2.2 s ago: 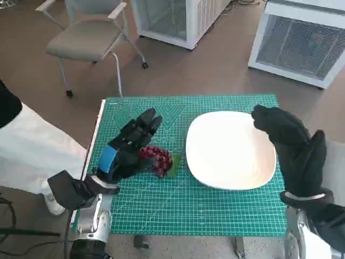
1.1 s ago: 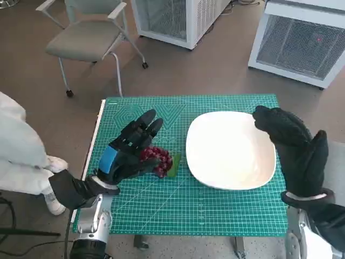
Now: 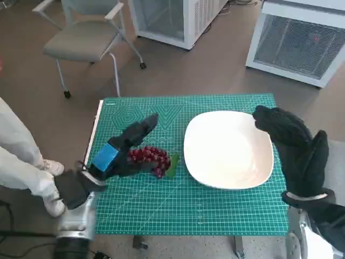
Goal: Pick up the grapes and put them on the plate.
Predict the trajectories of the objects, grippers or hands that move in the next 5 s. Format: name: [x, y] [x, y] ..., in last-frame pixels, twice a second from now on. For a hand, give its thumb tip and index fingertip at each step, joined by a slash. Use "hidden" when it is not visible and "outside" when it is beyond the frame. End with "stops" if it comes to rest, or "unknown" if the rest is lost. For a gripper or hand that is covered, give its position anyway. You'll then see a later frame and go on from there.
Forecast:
red grape bunch with green leaf: [155, 161] [155, 161] [155, 161] [155, 161] hidden hidden hidden hidden hidden [152, 153] hidden
left black-gloved robot hand: [156, 165]/[156, 117] [154, 166]/[159, 122] [152, 167]/[162, 127] [151, 167]/[165, 131] [153, 165]/[166, 134] [152, 165]/[167, 139] [152, 166]/[168, 142] [152, 165]/[168, 142] [153, 163]/[168, 141] [153, 162]/[168, 141] [154, 161]/[168, 145]

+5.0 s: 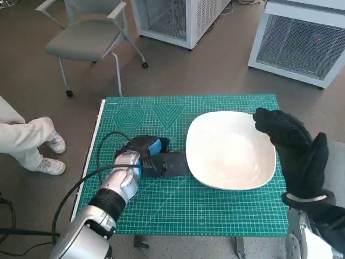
red grape bunch with green leaf: hidden hidden [160, 140] [161, 128] [165, 124] [172, 126] [203, 126] [230, 129] [243, 134] [247, 135] hidden
left black-gloved robot hand: [154, 161]/[168, 145] [155, 156]/[169, 141] [161, 147]/[174, 133] [163, 136]/[177, 119] [167, 133]/[181, 114] [174, 134]/[187, 115] [206, 134]/[217, 115] [233, 137]/[245, 119] [247, 142]/[259, 125] [250, 145]/[263, 126] [247, 149]/[262, 129]
right black-gloved robot hand: [322, 134]/[259, 110] [322, 134]/[259, 110] [326, 133]/[261, 108] [326, 133]/[261, 108] [326, 133]/[261, 109] [327, 135]/[261, 109] [330, 140]/[263, 111] [340, 147]/[273, 115] [344, 153]/[280, 116] [344, 156]/[281, 117] [344, 156]/[282, 117]

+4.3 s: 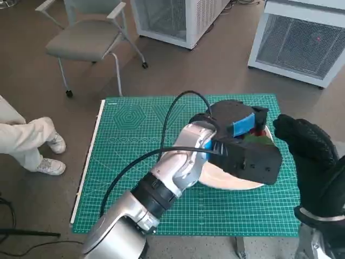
red grape bunch with green leaf: [247, 135] hidden hidden hidden [233, 166] stops
left black-gloved robot hand: [251, 144]/[263, 125] [248, 148]/[263, 128] [245, 152]/[262, 131] [241, 153]/[265, 125] [234, 150]/[258, 110] [206, 143]/[217, 95] [167, 138]/[171, 98] [159, 147]/[161, 107] [162, 151]/[165, 108] [163, 152]/[164, 109] [163, 154]/[163, 111]
right black-gloved robot hand: [344, 155]/[281, 117] [344, 156]/[282, 117] [344, 157]/[282, 118] [344, 154]/[280, 118] [344, 150]/[278, 117] [342, 147]/[274, 115] [340, 143]/[272, 112] [339, 141]/[272, 111] [337, 140]/[269, 112] [335, 137]/[268, 110] [334, 135]/[267, 108]

